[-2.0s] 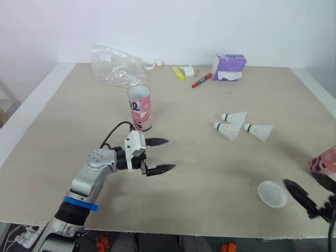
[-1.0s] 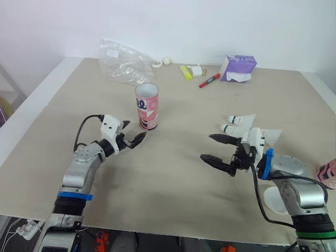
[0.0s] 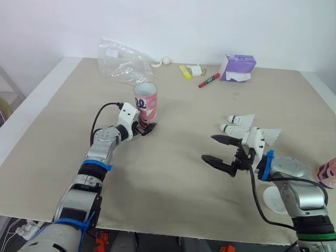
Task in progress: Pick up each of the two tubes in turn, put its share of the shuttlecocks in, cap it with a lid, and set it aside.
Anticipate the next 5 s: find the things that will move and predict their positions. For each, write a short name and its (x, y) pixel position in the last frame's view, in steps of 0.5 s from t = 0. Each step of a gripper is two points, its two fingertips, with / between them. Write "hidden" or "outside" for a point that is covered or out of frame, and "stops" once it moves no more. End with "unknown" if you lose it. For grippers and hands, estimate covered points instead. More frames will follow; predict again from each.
pink patterned tube: (146, 106) (148, 106) (148, 105) (154, 114) (166, 139) (178, 149) stops
white shuttlecock: (235, 132) (235, 132) (235, 132) (235, 132) (235, 132) (235, 132) (235, 132) (235, 132) (235, 132) (236, 127) (238, 120)
left gripper: (141, 112)/(157, 123) (144, 112)/(160, 123) (145, 111)/(159, 120) (151, 121)/(160, 133) (159, 143)/(161, 158) (163, 152)/(163, 168) stops
right gripper: (201, 156)/(211, 137) (201, 158)/(211, 139) (201, 161)/(211, 141) (200, 160)/(209, 137) (200, 167)/(208, 139) (203, 168)/(212, 141) (221, 146)/(236, 131) (224, 140)/(242, 132) (221, 136)/(241, 133) (225, 134)/(240, 130) (231, 131)/(238, 127)

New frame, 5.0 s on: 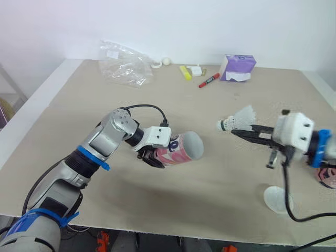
white shuttlecock: (238, 120) (217, 135) (191, 144) hidden hidden hidden hidden hidden hidden hidden hidden
white shuttlecock: (267, 135) (267, 135) (267, 135) (267, 135) (267, 135) (267, 135) (267, 135) (269, 134) (276, 118) (255, 101) (215, 133)
right gripper: (231, 131)/(238, 127) (213, 148)/(220, 141) (203, 159)/(203, 137) (233, 144)/(245, 130) (262, 129)/(287, 123) (260, 133)/(283, 129) (255, 136)/(277, 134) (258, 135)/(271, 135) (266, 121)/(273, 121) (247, 112)/(256, 109) (215, 146)/(221, 137)

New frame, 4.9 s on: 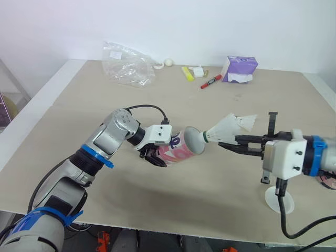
white shuttlecock: (220, 131) (192, 141) (190, 142) (189, 142) (188, 142) (188, 142) (188, 142) (188, 142) hidden hidden hidden
white shuttlecock: (243, 121) (243, 121) (243, 121) (243, 121) (243, 121) (243, 121) (245, 118) (235, 116) (207, 136) (192, 142) (192, 142)
right gripper: (218, 144)/(225, 138) (203, 154)/(203, 132) (223, 139)/(232, 125) (243, 123)/(262, 117) (239, 123)/(258, 120) (233, 122)/(243, 122) (235, 118)/(241, 118) (228, 126)/(235, 122) (204, 148)/(211, 140) (203, 156)/(200, 127) (217, 138)/(217, 119)

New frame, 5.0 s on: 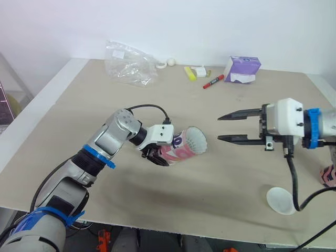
pink patterned tube: (183, 145) (183, 145) (180, 145) (179, 145) (183, 145) (190, 147) (197, 156) (197, 161) stops
white shuttlecock: (192, 142) hidden hidden hidden hidden (196, 140) (200, 149) (200, 155) stops
left gripper: (169, 150)/(170, 165) (169, 150)/(170, 165) (167, 150)/(167, 165) (166, 150)/(167, 165) (171, 151)/(172, 166) (182, 153)/(184, 170) (197, 161)/(200, 180) (196, 165)/(200, 184) stops
right gripper: (217, 138)/(217, 119) (187, 145)/(187, 137) (169, 149)/(169, 146) (169, 147)/(169, 144) (199, 147)/(199, 144) (239, 154)/(240, 151) (263, 182)/(264, 169) (280, 198)/(282, 172) (278, 195)/(279, 178) (277, 192)/(278, 186) (275, 185)/(275, 182)

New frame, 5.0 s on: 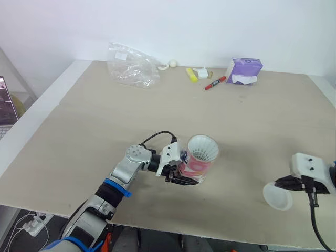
round white plastic lid: (278, 196) (227, 159) (207, 145) (209, 141) (208, 142) (207, 146) (207, 146) (207, 146) stops
right gripper: (275, 185)/(275, 182) (223, 146)/(223, 143) (203, 132)/(203, 128) (205, 128)/(204, 124) (204, 130)/(204, 126) (203, 134)/(202, 131) (201, 136)/(201, 133) (202, 139)/(199, 129) (204, 140)/(199, 125) (203, 134)/(202, 127) (198, 145)/(197, 142)

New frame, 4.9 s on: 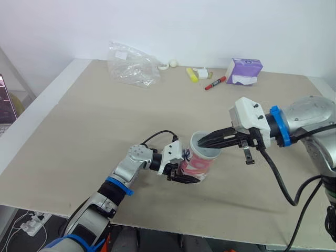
pink patterned tube: (200, 159) (199, 158) (197, 157) (194, 156) (195, 156) (197, 156) (198, 155) (197, 154) (195, 154) (191, 153) (188, 153)
round white plastic lid: (205, 145) (204, 145) (202, 144) (199, 144) (199, 144) (202, 144) (202, 143) (202, 142) (198, 142) (193, 141) (190, 140)
left gripper: (198, 162)/(201, 181) (197, 162)/(200, 181) (195, 162)/(198, 181) (193, 160)/(196, 179) (194, 160)/(197, 178) (195, 160)/(199, 179) (192, 155)/(195, 179) (181, 152)/(183, 177) (172, 153)/(174, 179) (170, 154)/(171, 180) (169, 153)/(171, 178)
right gripper: (198, 145)/(197, 142) (196, 145)/(196, 142) (193, 146)/(193, 143) (191, 145)/(191, 142) (191, 145)/(191, 142) (221, 134)/(221, 131) (217, 167)/(222, 151) (199, 181)/(208, 160) (181, 176)/(192, 157) (172, 173)/(185, 156) (170, 172)/(182, 156)

